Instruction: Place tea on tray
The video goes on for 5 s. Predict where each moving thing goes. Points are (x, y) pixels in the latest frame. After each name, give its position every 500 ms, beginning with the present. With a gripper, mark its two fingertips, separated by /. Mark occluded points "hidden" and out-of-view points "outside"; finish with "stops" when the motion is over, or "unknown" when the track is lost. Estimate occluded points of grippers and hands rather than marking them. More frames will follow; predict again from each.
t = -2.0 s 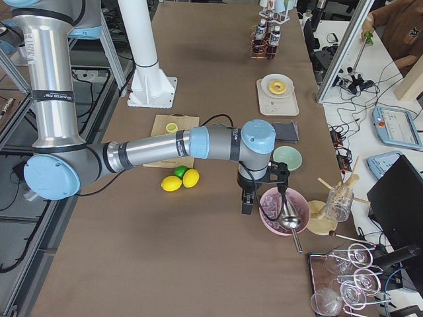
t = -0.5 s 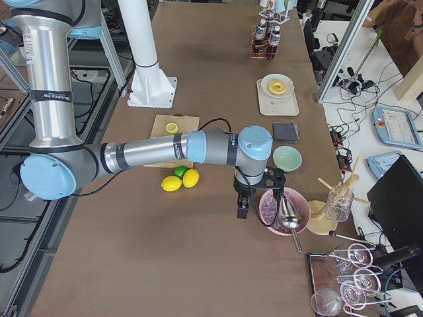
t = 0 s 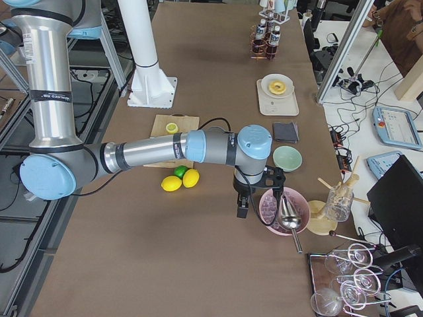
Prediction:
robot's left gripper: outside outside outside outside outside outside outside/(247, 3) (251, 1)/(248, 6) (251, 9)/(249, 15) (256, 14)/(255, 21) (261, 16)/(259, 23)

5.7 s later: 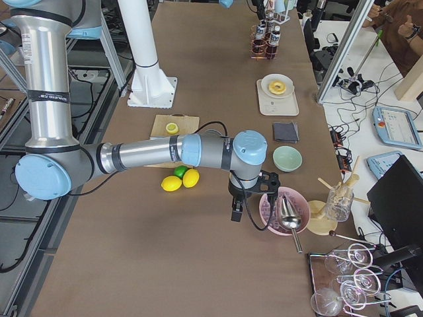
dark tea bottle with white cap: (259, 38) (259, 38) (259, 38) (258, 37) (258, 34) (260, 25) (261, 17) (254, 14) (247, 15) (241, 25) (235, 37)
robot's left gripper: (265, 20)/(264, 25) (265, 21)/(264, 26) (264, 21)/(264, 26) (263, 22)/(263, 25) (263, 19)/(263, 21) (266, 12)/(265, 14) (266, 1)/(265, 3) outside outside (247, 6)/(245, 8) (239, 22)/(238, 24)
robot's right gripper: (238, 194)/(235, 217) (238, 194)/(235, 217) (238, 194)/(235, 218) (238, 195)/(235, 218) (239, 194)/(236, 218) (239, 194)/(236, 217) (239, 194)/(235, 218) (238, 194)/(235, 218) (240, 193)/(238, 217) (245, 189)/(244, 212) (250, 182)/(250, 206)

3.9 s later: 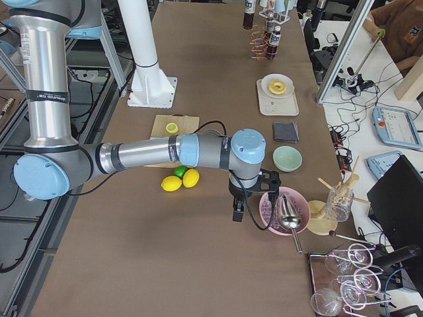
dark tea bottle with white cap: (249, 12) (242, 22) (236, 33) (234, 47) (231, 60) (228, 70) (226, 76) (224, 80) stops
robot's left gripper: outside (248, 4)/(246, 6) (242, 16)/(240, 18) (237, 35)/(236, 38) (233, 48)/(232, 51) (230, 56)/(229, 59) (227, 61)/(226, 64) (227, 64)/(226, 68) (227, 65)/(226, 68) (227, 64)/(226, 69) (228, 56)/(226, 65)
robot's right gripper: (240, 194)/(237, 218) (243, 190)/(241, 214) (249, 184)/(248, 207) (252, 181)/(253, 204) (249, 180)/(249, 203) (247, 181)/(246, 204) (247, 181)/(246, 204) (247, 180)/(247, 204) (249, 179)/(248, 203) stops

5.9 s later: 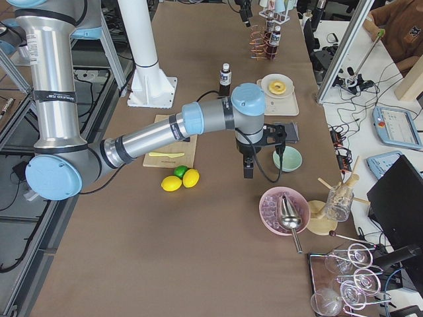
robot's left gripper: (253, 12)/(251, 21) outside outside outside outside outside stops
robot's right gripper: (251, 145)/(250, 167) (255, 104)/(253, 122) (247, 80)/(246, 95) (235, 59)/(234, 73) (228, 51)/(226, 64) (226, 50)/(223, 62) (226, 57)/(224, 67) (226, 62)/(225, 70) (226, 63)/(226, 72) stops

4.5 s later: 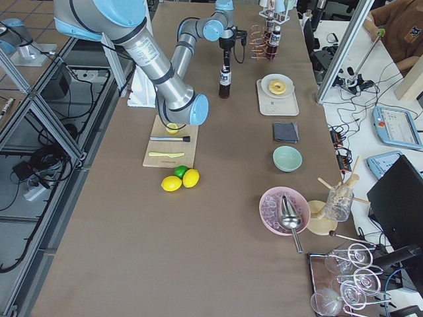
dark tea bottle with white cap: (225, 82) (225, 82) (225, 82) (225, 82) (226, 81) (227, 80) (237, 80) (261, 80) (279, 85) (289, 92) (286, 94)
robot's right gripper: (229, 62)/(228, 70) (229, 63)/(228, 70) (228, 63)/(227, 71) (227, 64)/(227, 71) (227, 66)/(227, 71) (227, 66)/(227, 70) (237, 57)/(236, 61) (263, 60)/(263, 63) (291, 68)/(291, 72) (292, 75)/(292, 79) (286, 77)/(286, 80)

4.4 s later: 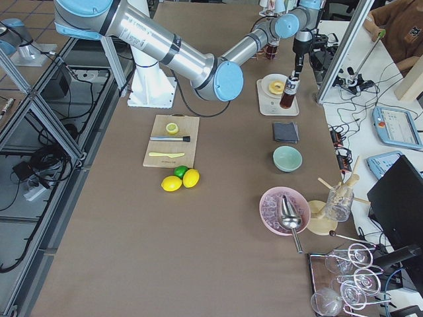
dark tea bottle with white cap: (290, 91) (287, 93) (285, 95) (282, 97) (282, 97) (282, 97) hidden hidden hidden hidden (282, 97)
robot's right gripper: (294, 75)/(294, 79) (286, 76)/(287, 80) (287, 78)/(287, 82) (287, 80)/(288, 84) (288, 75)/(289, 83) (288, 56)/(288, 67) (282, 59)/(283, 69) (284, 109)/(291, 119) (266, 174)/(275, 193) (241, 207)/(243, 233) (241, 205)/(242, 231)

